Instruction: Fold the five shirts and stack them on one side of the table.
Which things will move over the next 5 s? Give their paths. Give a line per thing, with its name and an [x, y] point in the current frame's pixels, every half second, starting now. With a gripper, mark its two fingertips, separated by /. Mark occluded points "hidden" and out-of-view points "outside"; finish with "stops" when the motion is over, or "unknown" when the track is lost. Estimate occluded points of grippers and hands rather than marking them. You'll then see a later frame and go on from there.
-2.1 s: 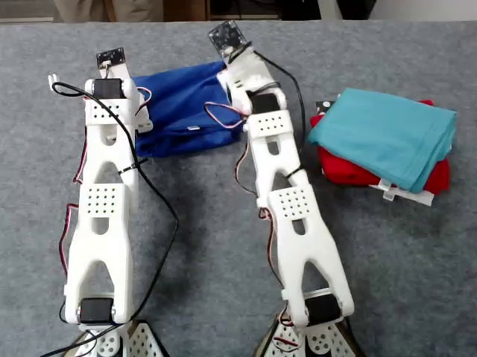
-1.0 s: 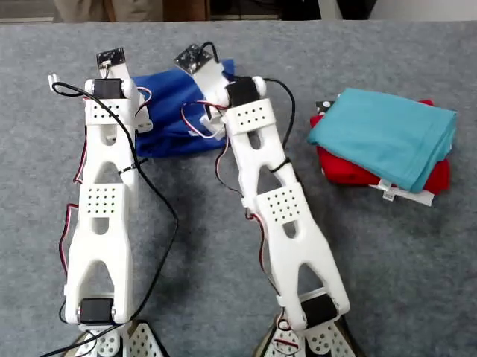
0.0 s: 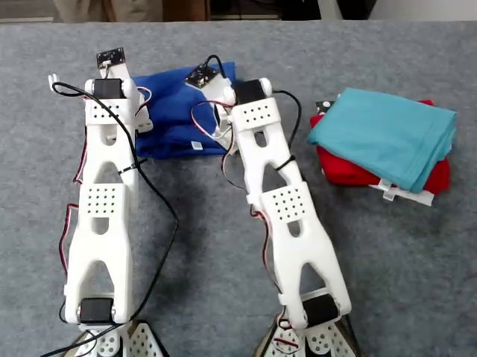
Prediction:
folded royal blue shirt: [186, 112] [186, 112] [186, 112] [186, 112] [186, 112] [186, 112] [186, 112] [186, 112] [185, 111] [184, 110] [198, 105]
left gripper: [136, 128]/[130, 128] [140, 118]/[128, 120] [138, 94]/[117, 100] [141, 79]/[114, 90] [145, 89]/[121, 102] [143, 96]/[124, 109] [143, 96]/[125, 109] [142, 97]/[125, 109] [142, 97]/[125, 109] [142, 97]/[125, 109] [113, 87]/[96, 103]
right gripper: [232, 128]/[237, 124] [245, 104]/[252, 101] [258, 97]/[273, 93] [262, 126]/[286, 125] [238, 131]/[258, 140] [222, 125]/[239, 141] [222, 126]/[238, 142] [222, 126]/[237, 144] [224, 125]/[236, 138] [227, 123]/[234, 130] [247, 104]/[252, 109]

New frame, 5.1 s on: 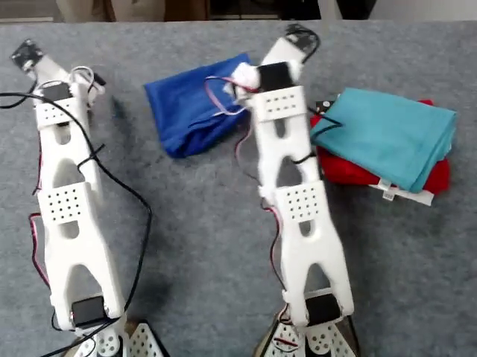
folded royal blue shirt: [202, 104] [292, 99] [375, 100] [405, 110] [410, 115] stops
left gripper: [105, 84]/[89, 102] [101, 83]/[86, 102] [101, 83]/[86, 102] [103, 83]/[87, 102] [104, 95]/[87, 111] [102, 119]/[82, 129] [100, 144]/[77, 147] [106, 175]/[86, 177] [114, 207]/[98, 210] [123, 239]/[110, 243] [120, 238]/[113, 241]
right gripper: [252, 100]/[257, 105] [326, 83]/[332, 89] [414, 88]/[418, 94] [452, 102]/[457, 112] [447, 122]/[454, 135] [399, 158]/[406, 166] [351, 194]/[358, 198] [345, 220]/[352, 223] [350, 245]/[357, 248] [355, 269]/[361, 273] [356, 274]/[362, 277]

